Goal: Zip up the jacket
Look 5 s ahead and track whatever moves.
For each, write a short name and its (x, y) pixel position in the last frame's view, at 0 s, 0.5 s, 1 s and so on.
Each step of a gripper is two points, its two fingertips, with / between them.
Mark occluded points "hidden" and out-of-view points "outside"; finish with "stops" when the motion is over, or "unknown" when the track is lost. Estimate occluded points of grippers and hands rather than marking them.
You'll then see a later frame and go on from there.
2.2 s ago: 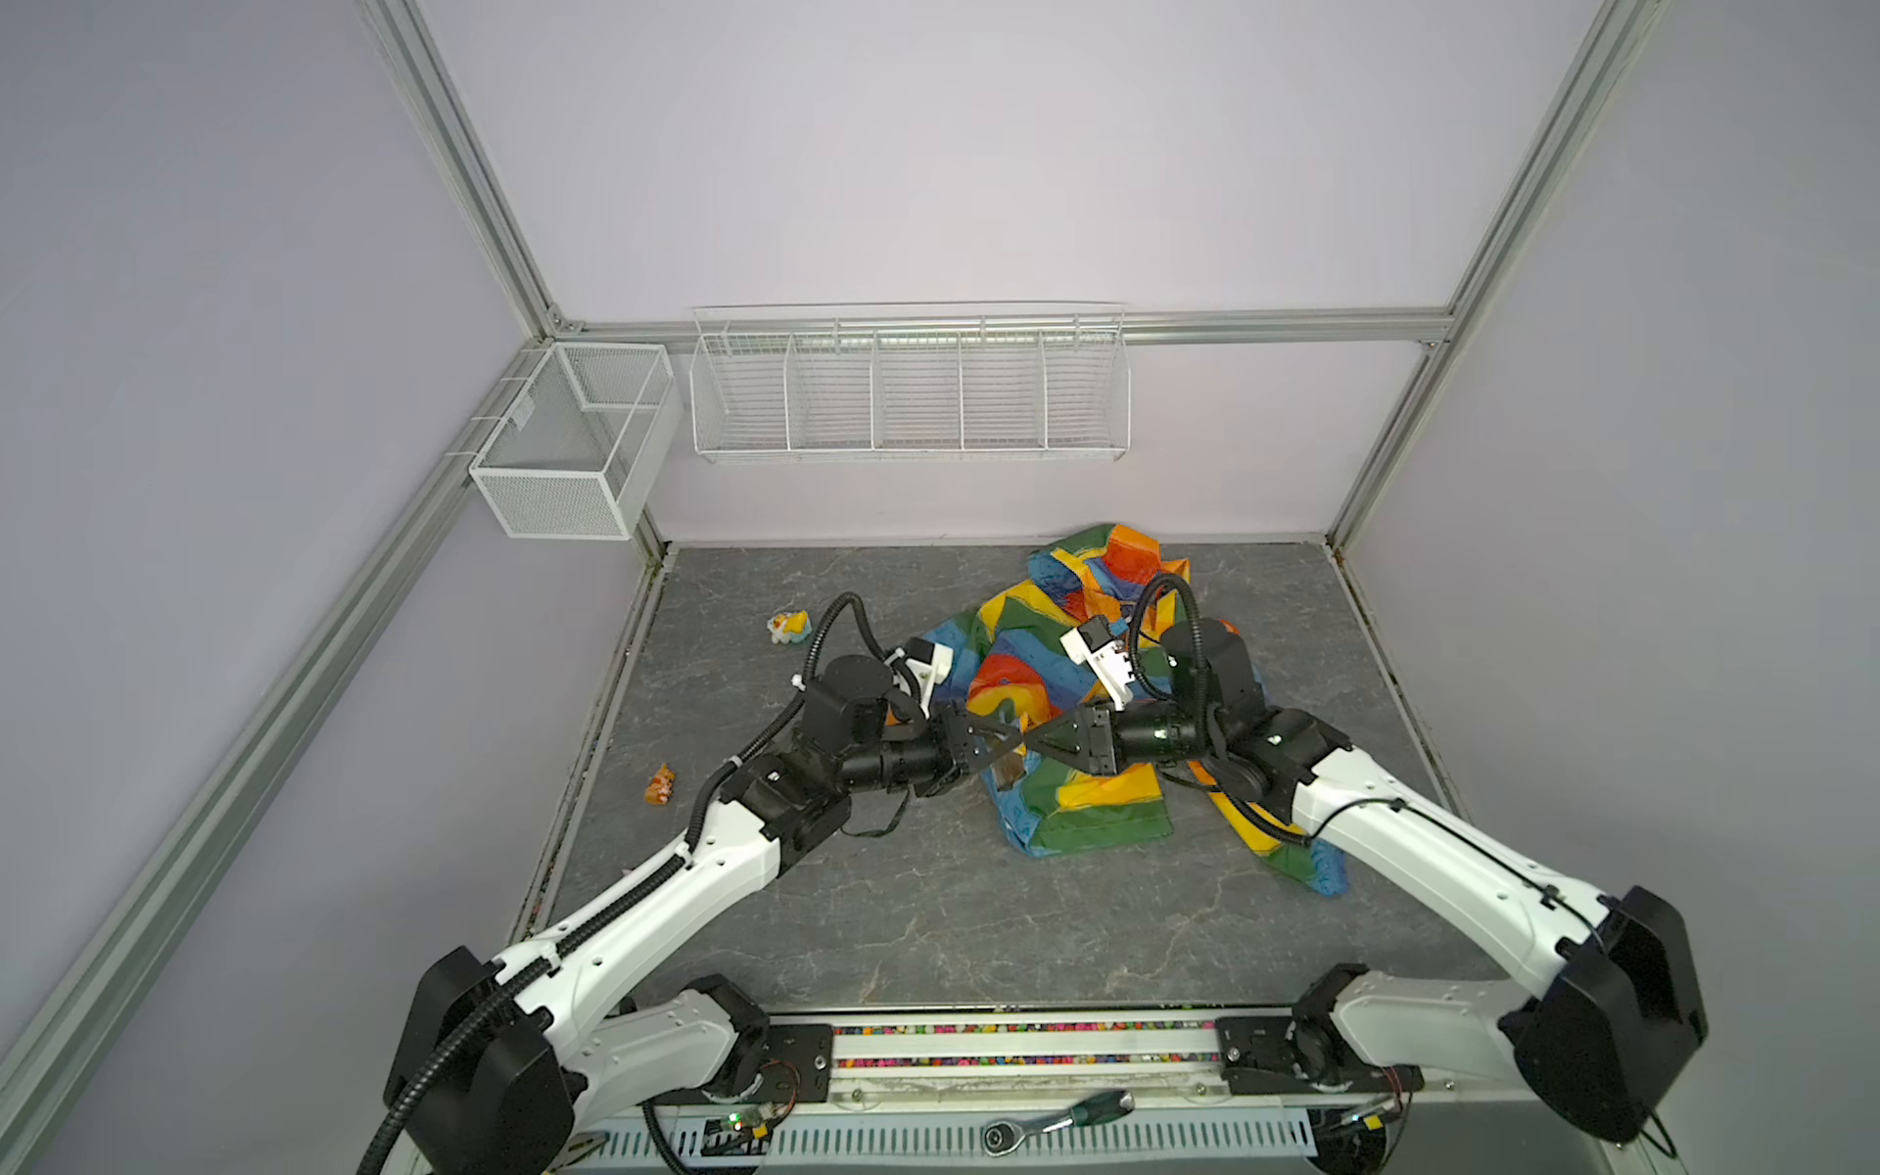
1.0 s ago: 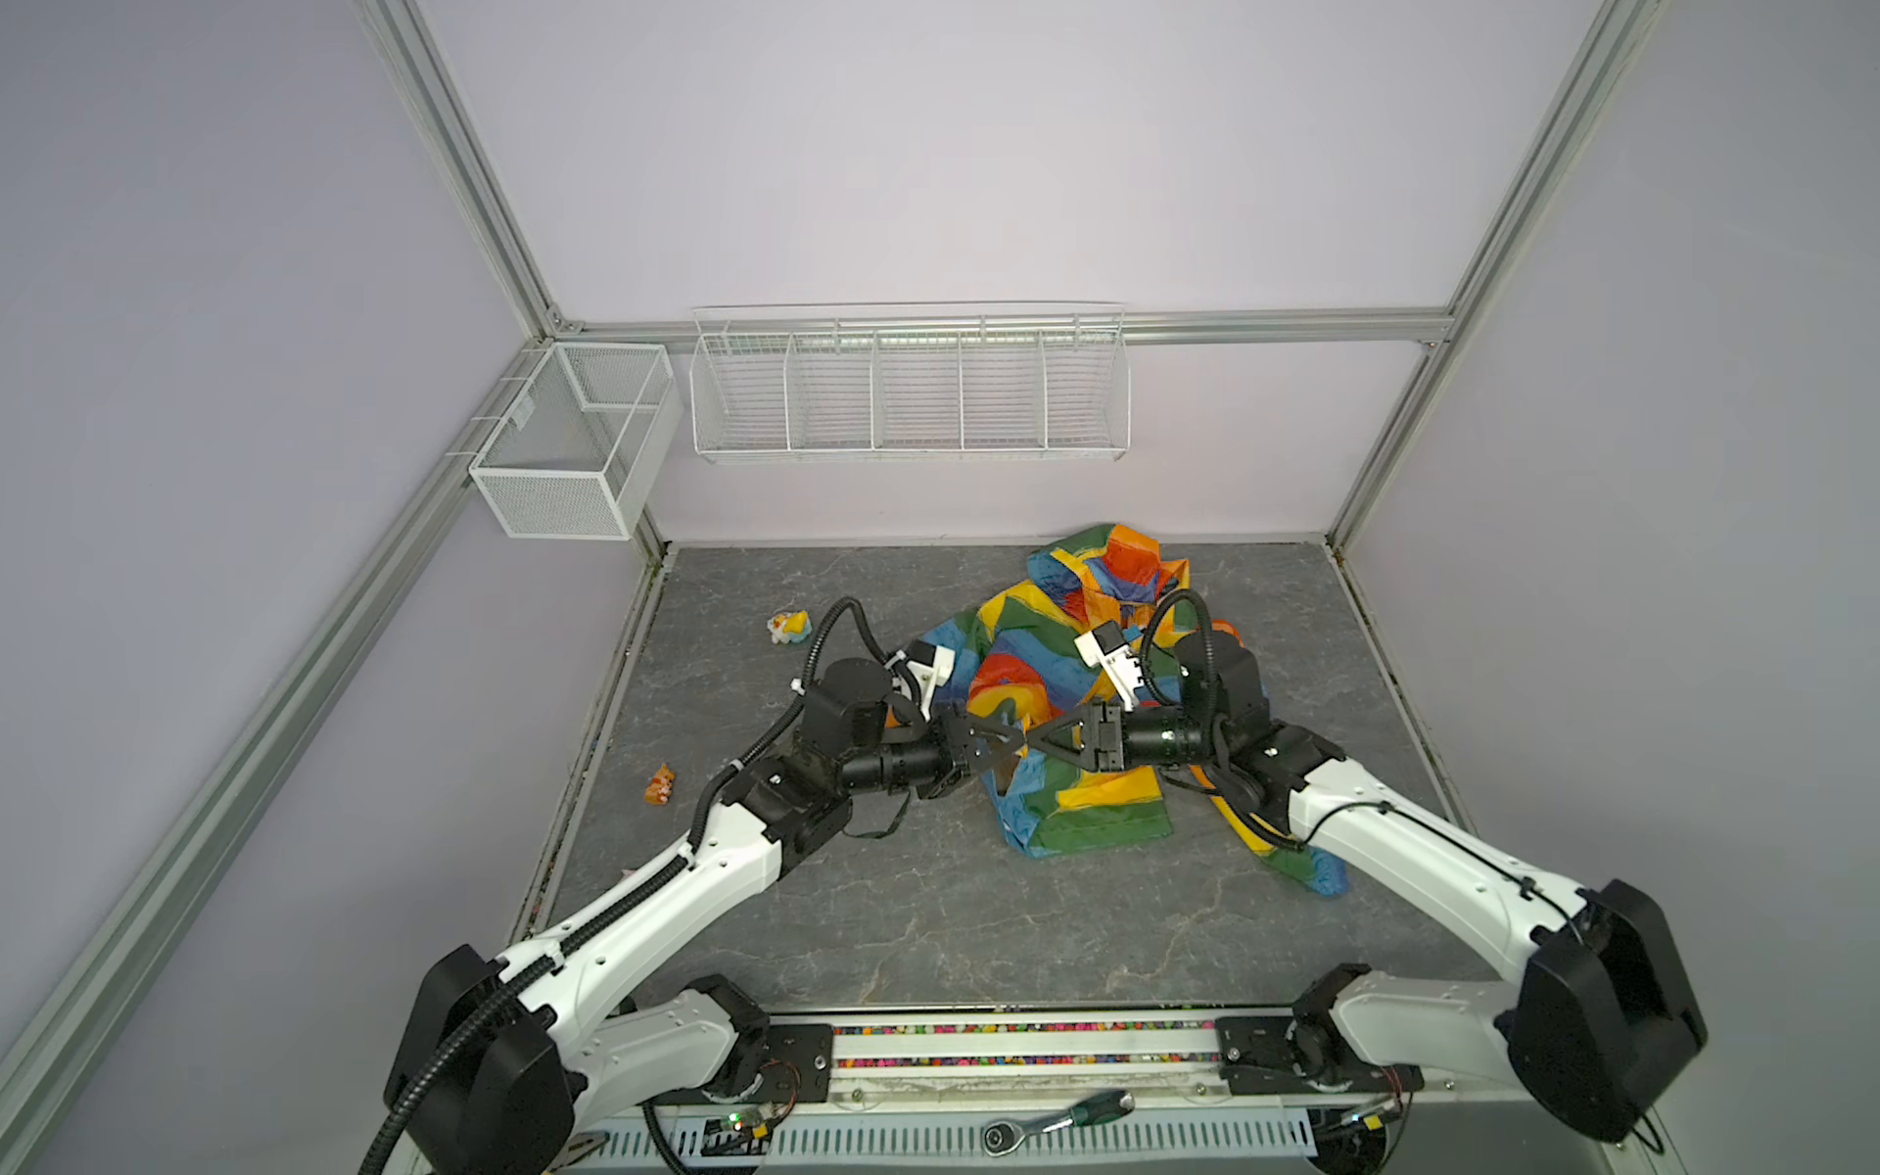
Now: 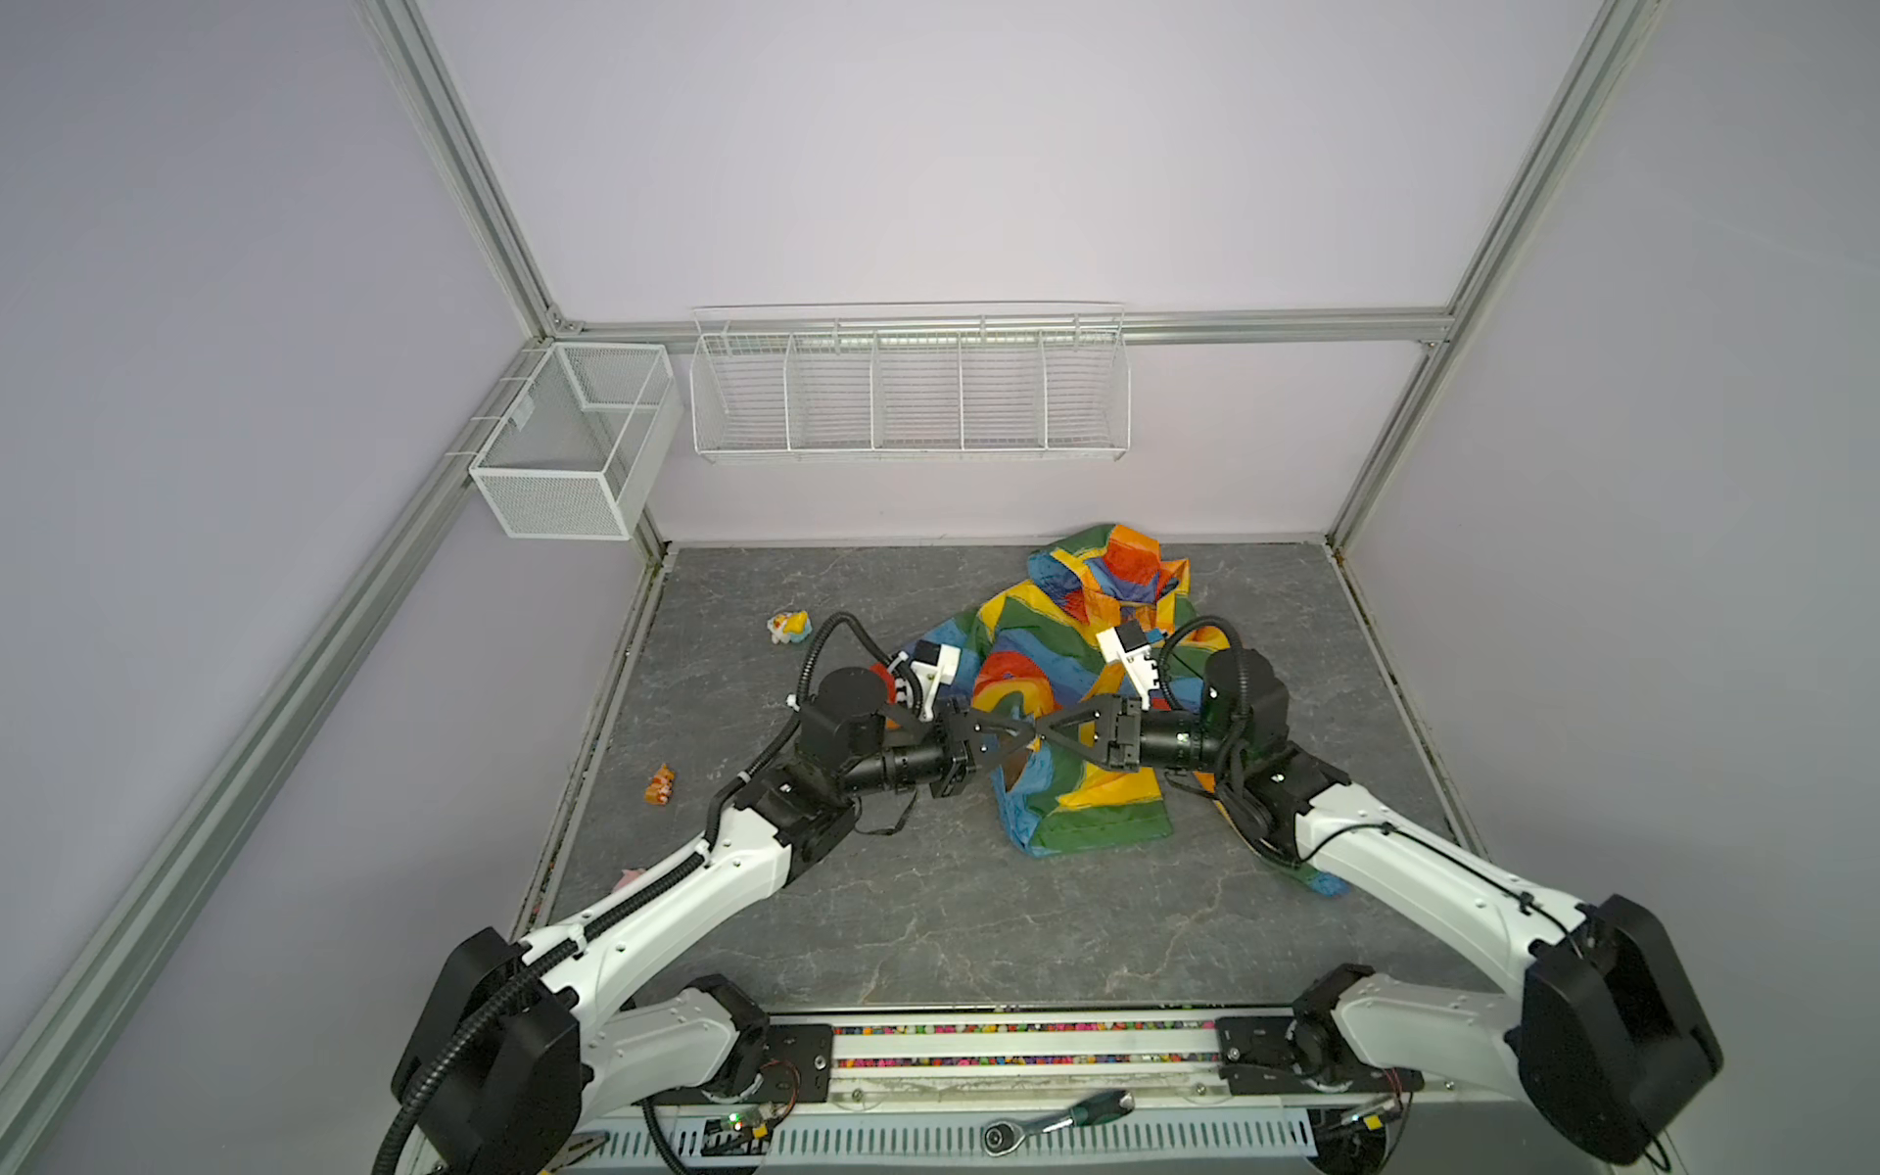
robot's left gripper: (1031, 734)/(1031, 733) (1035, 726)/(1036, 725) (1038, 722)/(1038, 721) (1038, 723)/(1039, 722) (1039, 725)/(1040, 724) (1039, 726)/(1039, 725) (1037, 736)/(1037, 735) (1033, 736)/(1034, 735) (1028, 739)/(1029, 737) (1013, 767)/(1014, 766) (980, 810)/(981, 809)
robot's right gripper: (1034, 725)/(1041, 731) (1036, 717)/(1040, 726) (1048, 714)/(1049, 720) (1051, 716)/(1053, 721) (1051, 721)/(1052, 724) (1050, 725)/(1050, 725) (1055, 728)/(1055, 728) (1046, 725)/(1046, 725) (1043, 729)/(1044, 729) (1036, 762)/(1038, 761) (998, 804)/(1000, 803)

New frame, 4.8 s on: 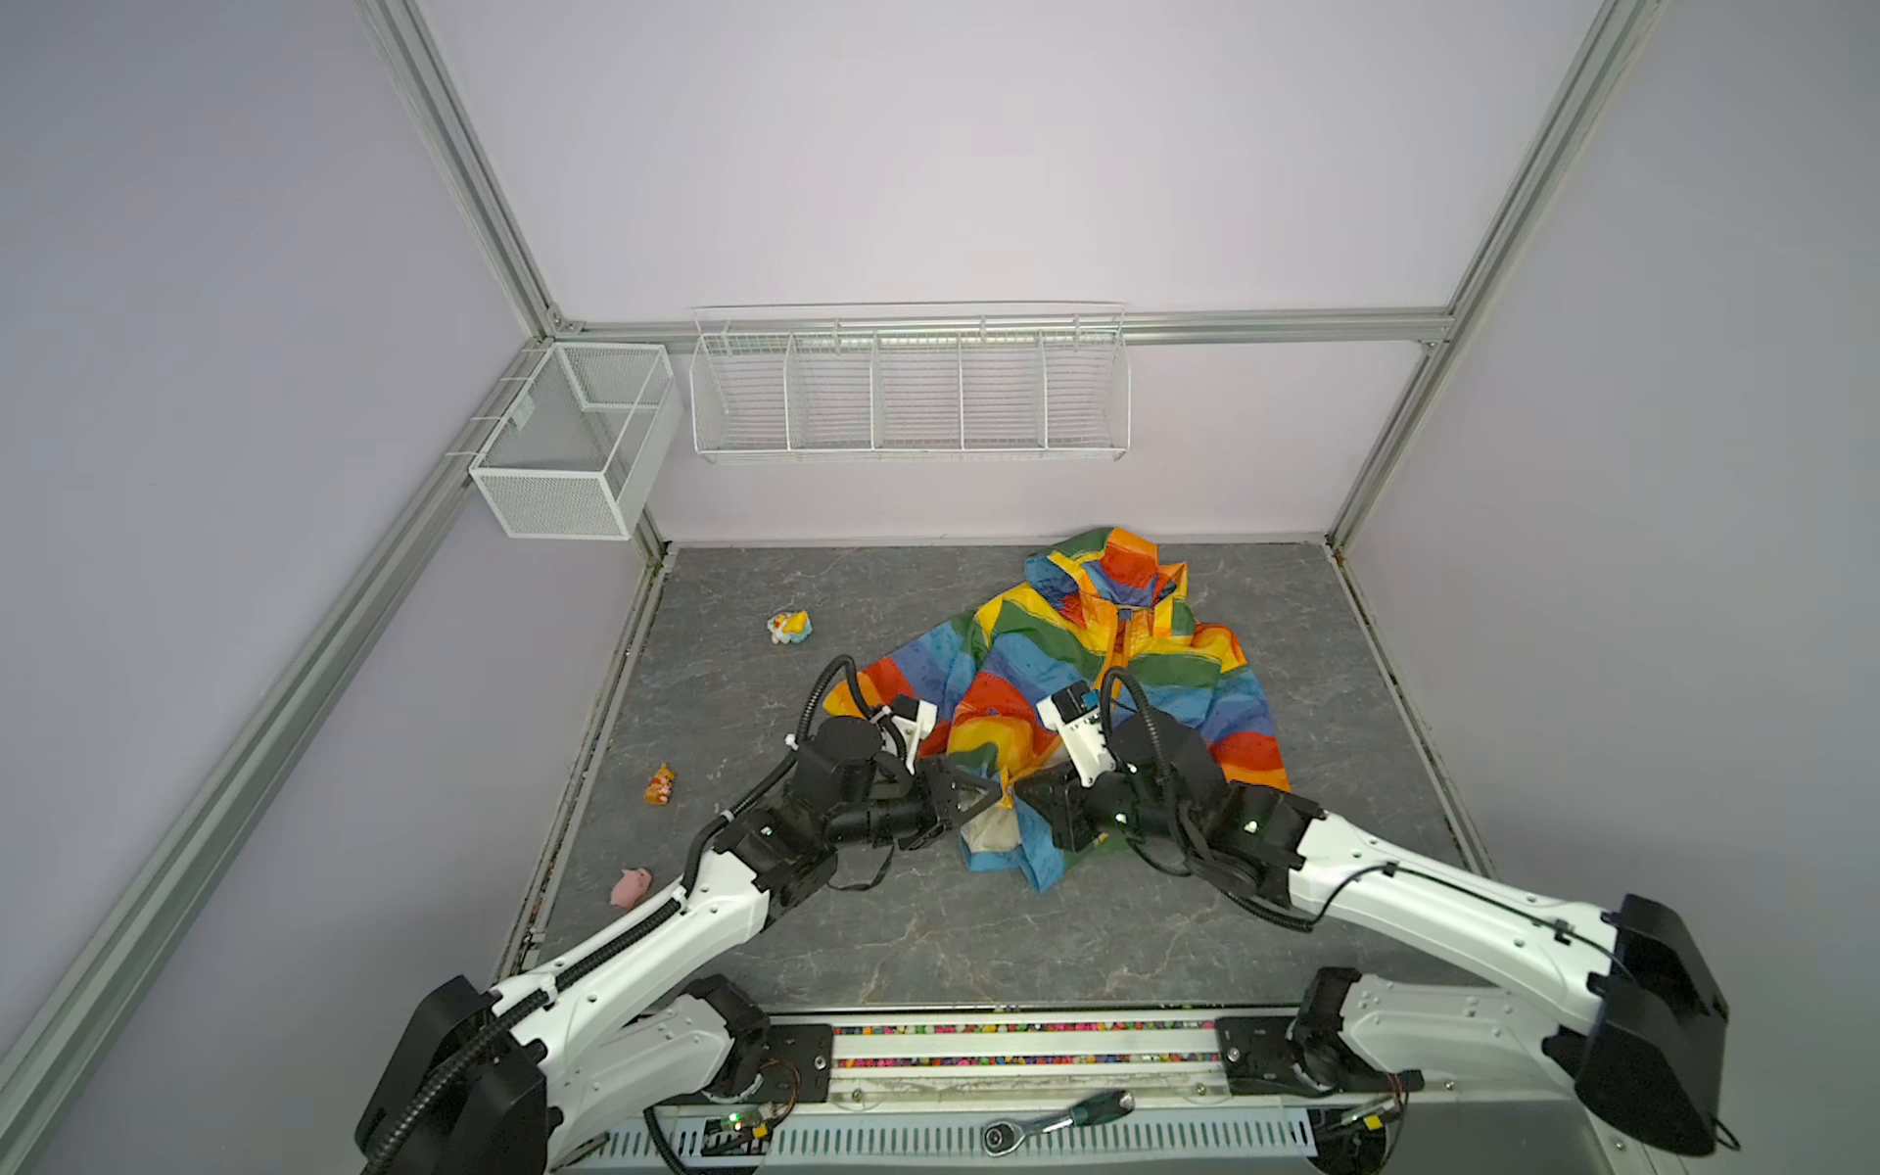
robot's left gripper: (996, 793)/(998, 792) (956, 830)/(958, 829) (945, 849)/(946, 847) (951, 860)/(952, 858) (931, 877)/(955, 850) (928, 898)/(950, 859) (937, 887)/(956, 852) (943, 870)/(953, 849) stops
robot's right gripper: (1017, 786)/(1019, 785) (976, 821)/(978, 820) (966, 838)/(968, 836) (966, 833)/(968, 832) (978, 830)/(979, 830) (967, 841)/(969, 840) (966, 846)/(968, 846) (964, 848)/(966, 848) (963, 849)/(965, 849) (962, 851)/(964, 851) (953, 861)/(958, 860)

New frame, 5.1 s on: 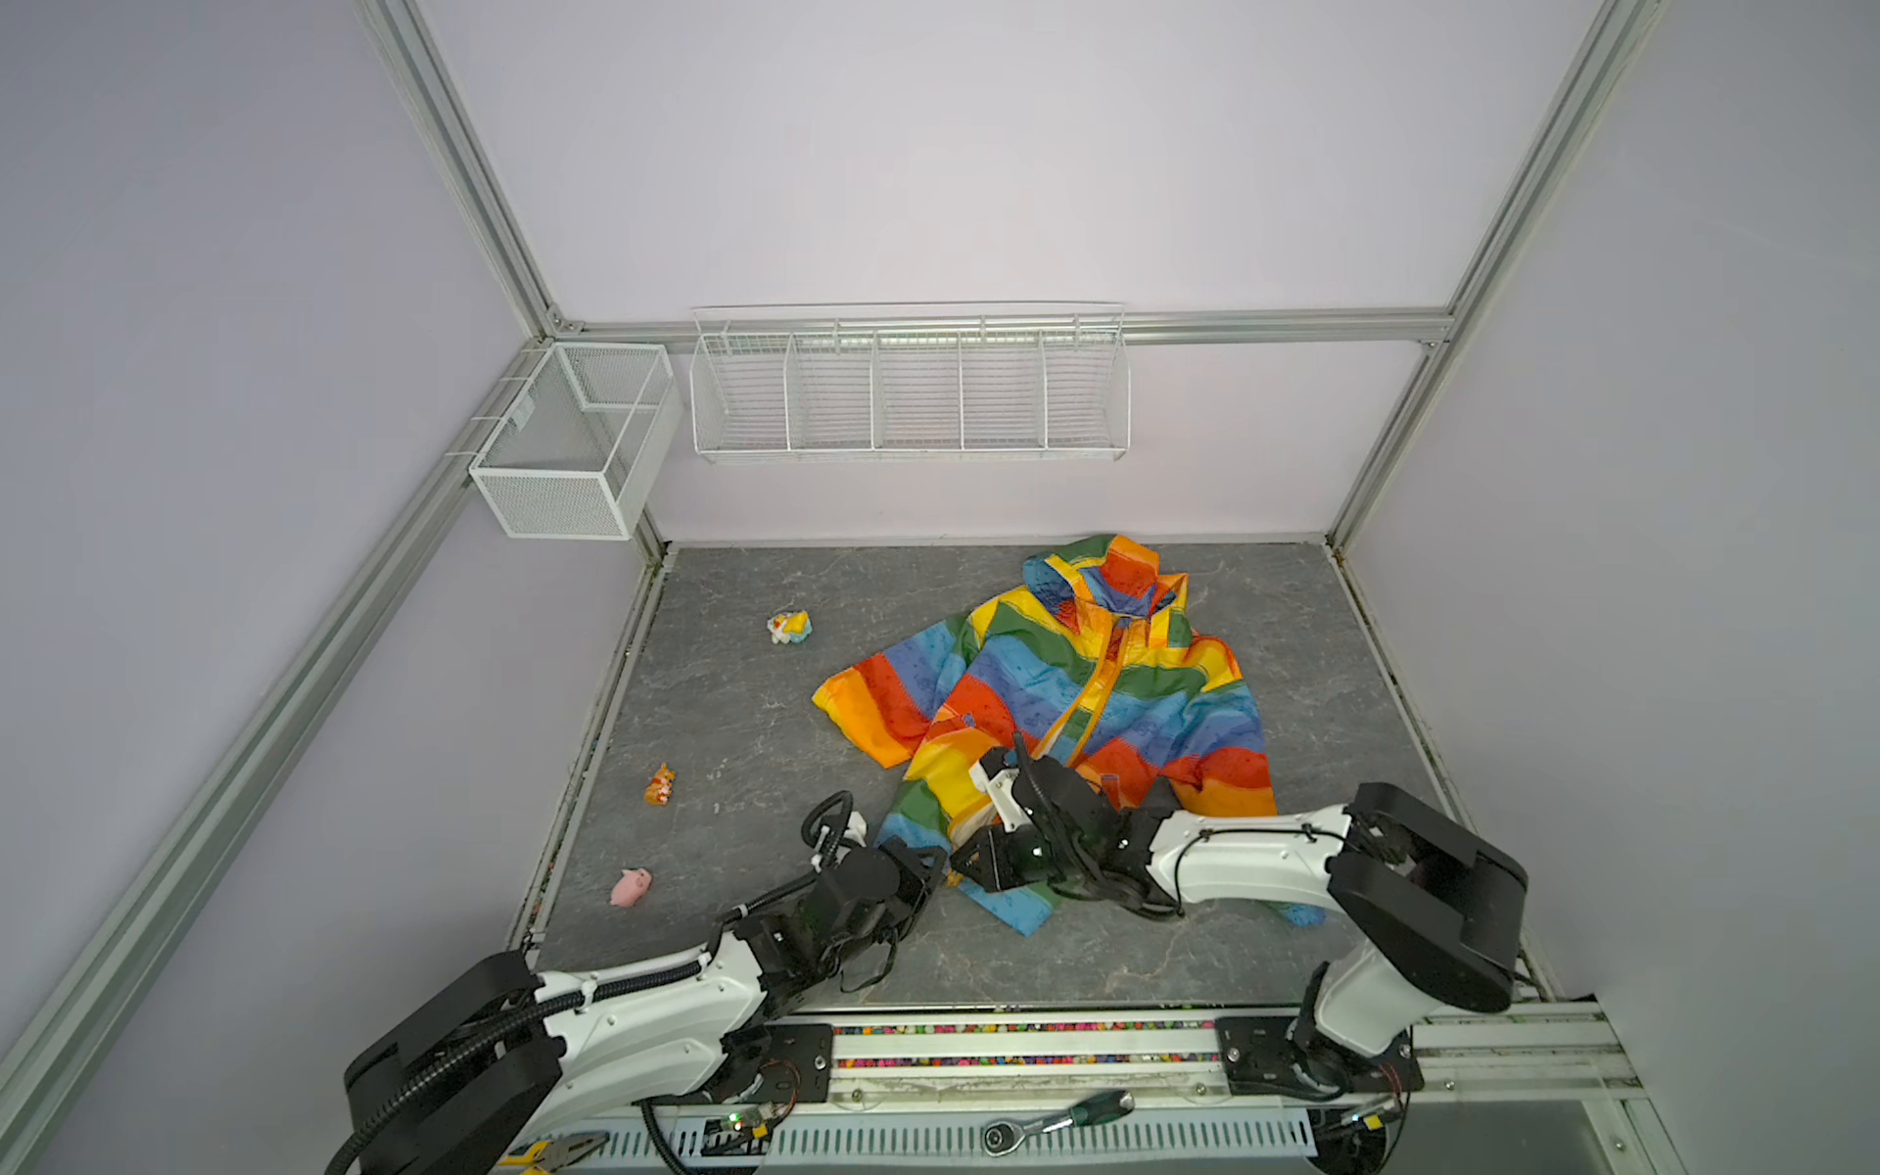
robot's right gripper: (950, 863)/(957, 861) (953, 863)/(955, 863) (949, 842)/(951, 842) (945, 845)/(947, 845) (949, 844)/(951, 843) (952, 843)/(954, 843) (952, 843)/(954, 842) (952, 841)/(954, 841) (954, 839)/(955, 838) (956, 829)/(958, 828) (981, 803)/(982, 803)

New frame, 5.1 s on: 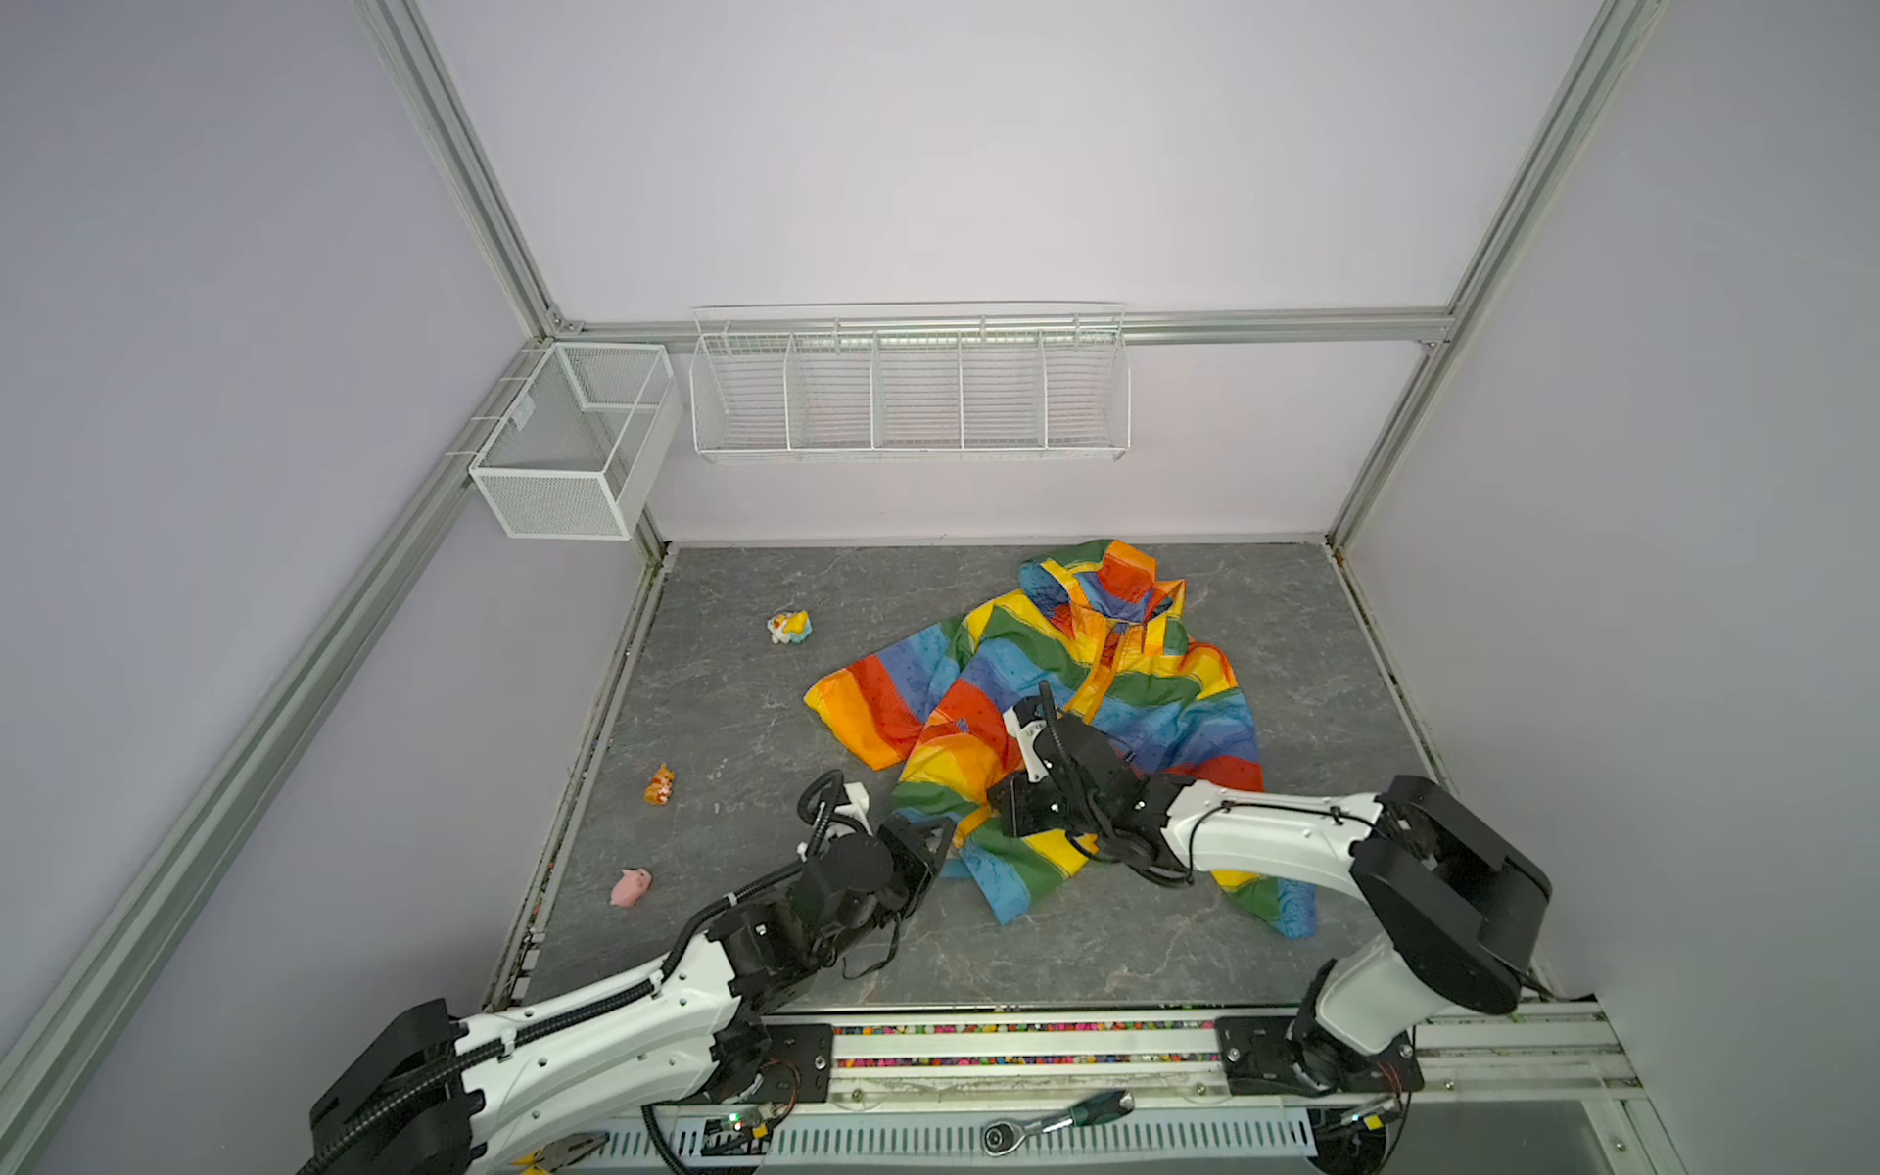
rainbow striped jacket: (1063, 723) (1068, 725) (1099, 702) (1157, 699) (1146, 731) (1132, 732) (1121, 734) (1097, 728) (1068, 694) (1061, 633) (1052, 711)
robot's left gripper: (949, 826)/(950, 824) (935, 776)/(937, 775) (1056, 550)/(1058, 550) (1122, 541)/(1125, 541) (990, 697)/(991, 696) (933, 711)/(935, 710) (907, 726)/(908, 726) (881, 740)/(883, 739) (828, 639)/(830, 637) (839, 603)/(840, 602) (850, 797)/(851, 796)
robot's right gripper: (988, 794)/(990, 794) (1039, 731)/(1041, 731) (1145, 604)/(1147, 604) (1240, 574)/(1242, 575) (1105, 704)/(1107, 704) (1106, 669)/(1108, 669) (1142, 628)/(1182, 641) (1186, 648)/(1219, 669) (1199, 591)/(1200, 593) (1252, 583)/(1253, 585) (1252, 687)/(1282, 716)

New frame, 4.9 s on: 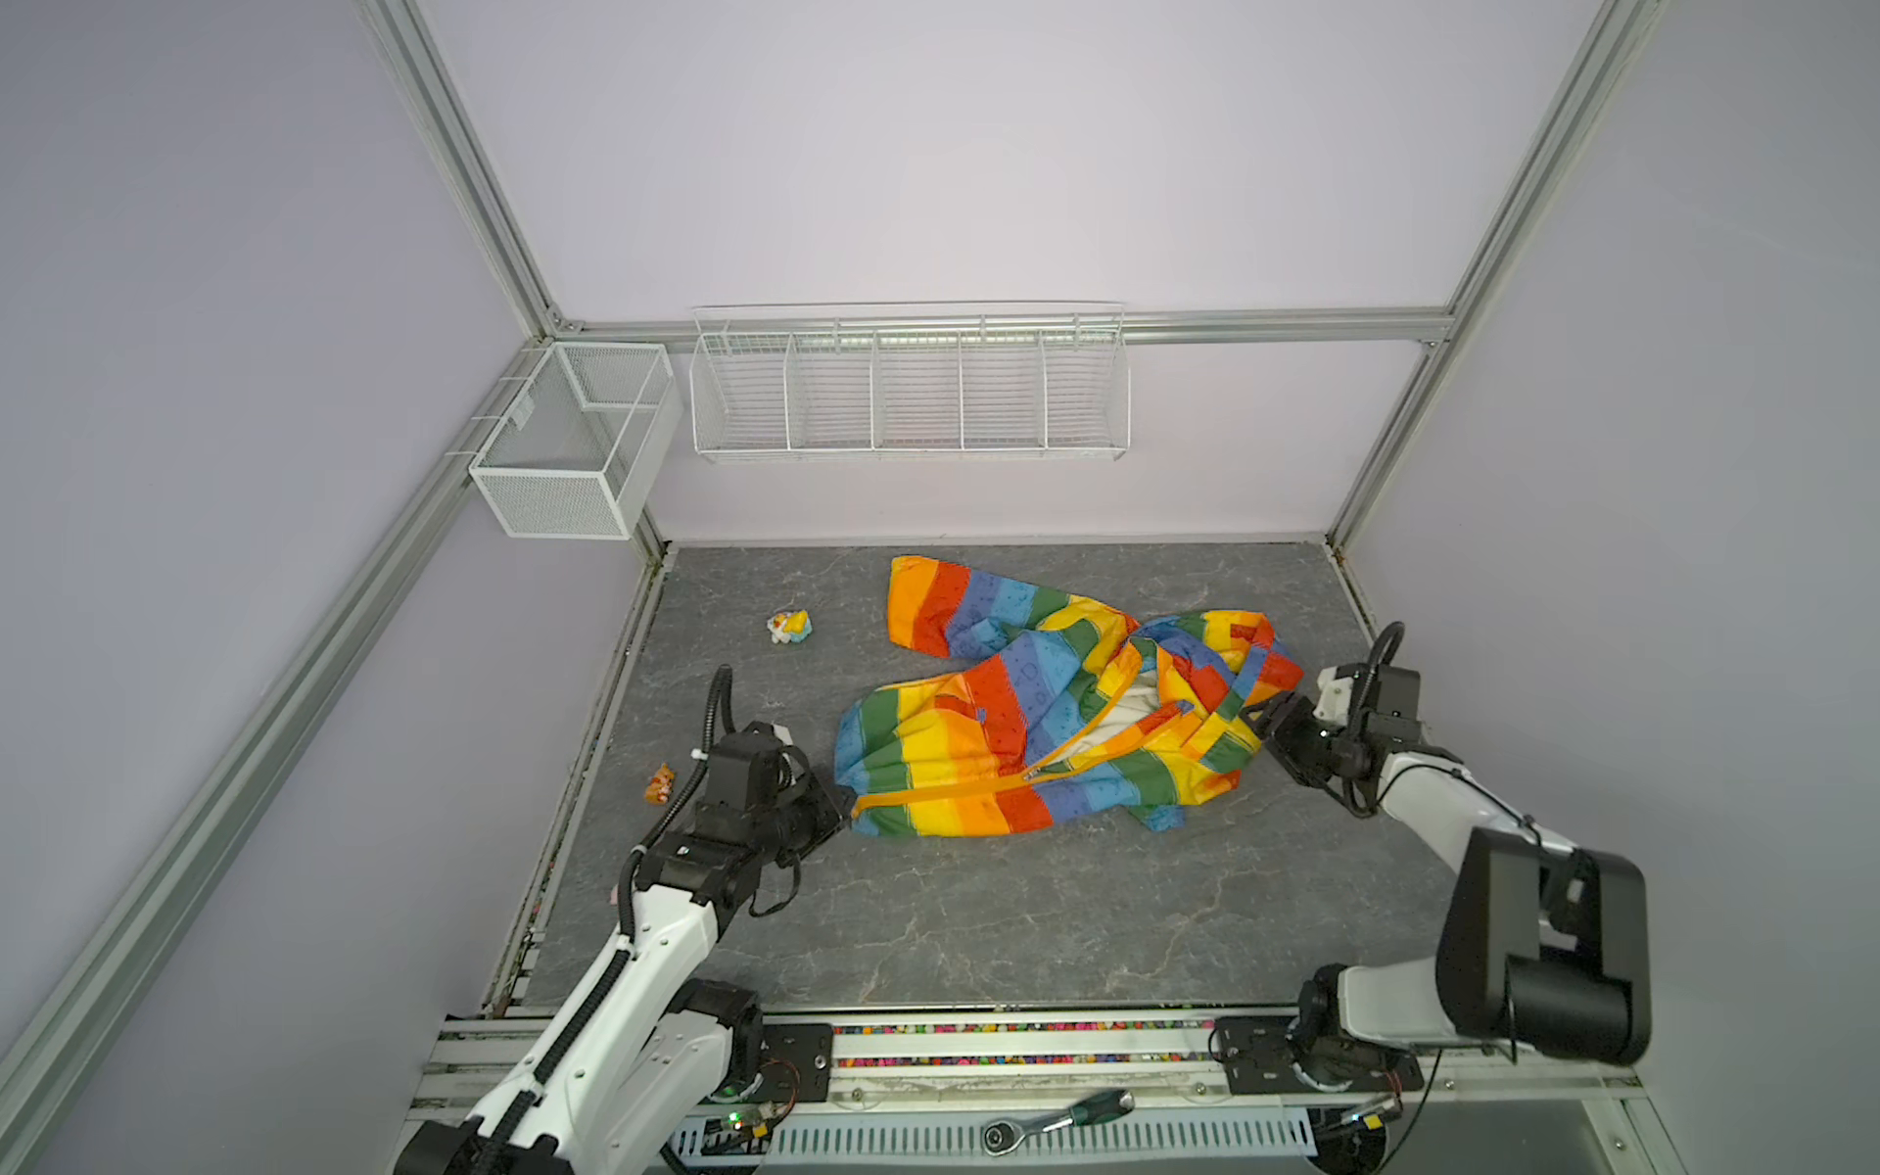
robot's right gripper: (1240, 715)/(1265, 743) (1160, 628)/(1193, 645) (1119, 654)/(1145, 671) (1115, 644)/(1133, 658) (1111, 668)/(1130, 683) (1121, 657)/(1123, 659) (1161, 664)/(1163, 666) (1161, 716)/(1165, 719) (1152, 666)/(1183, 679) (1021, 766)/(1048, 768) (1016, 778)/(1044, 781)

